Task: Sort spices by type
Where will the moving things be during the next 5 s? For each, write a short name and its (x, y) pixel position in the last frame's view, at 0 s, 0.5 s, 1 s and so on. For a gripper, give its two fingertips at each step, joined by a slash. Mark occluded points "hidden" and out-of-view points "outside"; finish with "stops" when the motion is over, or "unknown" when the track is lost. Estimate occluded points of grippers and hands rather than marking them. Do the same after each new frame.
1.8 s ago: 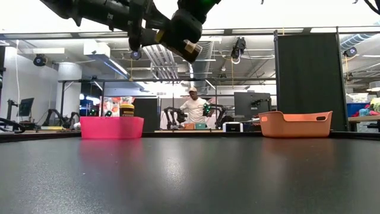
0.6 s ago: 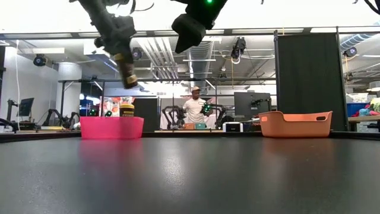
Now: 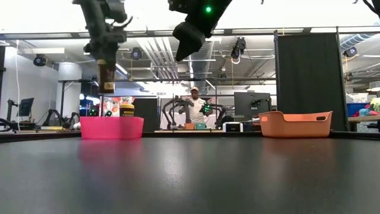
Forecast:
brown spice bottle with yellow label: (106, 76) (107, 91) (105, 99) (105, 105) (104, 109) (104, 112) (104, 116) (104, 117) (104, 118) (104, 119) (104, 121)
left gripper: (103, 71)/(112, 71) (104, 86)/(114, 86) (101, 94)/(113, 94) (102, 99)/(113, 99) (102, 102)/(113, 102) (102, 106)/(113, 106) stops

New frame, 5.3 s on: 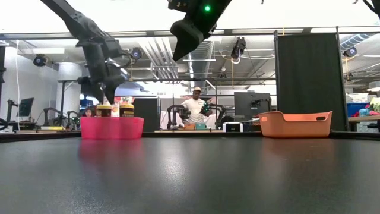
left gripper: (102, 103)/(112, 105) (126, 67)/(135, 59) outside outside (121, 29)/(122, 27) (114, 35)/(110, 29) (105, 41)/(95, 31) (99, 54)/(86, 42) (100, 61)/(88, 49) (101, 67)/(89, 56) (102, 72)/(90, 61)
right gripper: (173, 61)/(176, 61) (153, 48)/(156, 49) (142, 9)/(146, 14) (165, 12)/(167, 18) (188, 16)/(188, 22) (217, 20)/(217, 25) (247, 24)/(248, 29) (279, 29)/(279, 33) (282, 30)/(280, 36) stops

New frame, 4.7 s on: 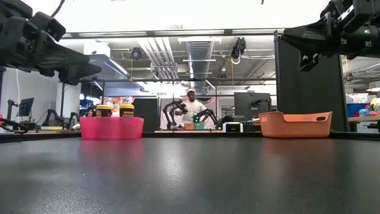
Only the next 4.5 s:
right gripper: (283, 31)/(281, 37) (283, 31)/(281, 37) (283, 31)/(281, 37) (285, 27)/(283, 33) (293, 10)/(290, 16) outside (303, 32)/(300, 37) (303, 32)/(299, 40) stops

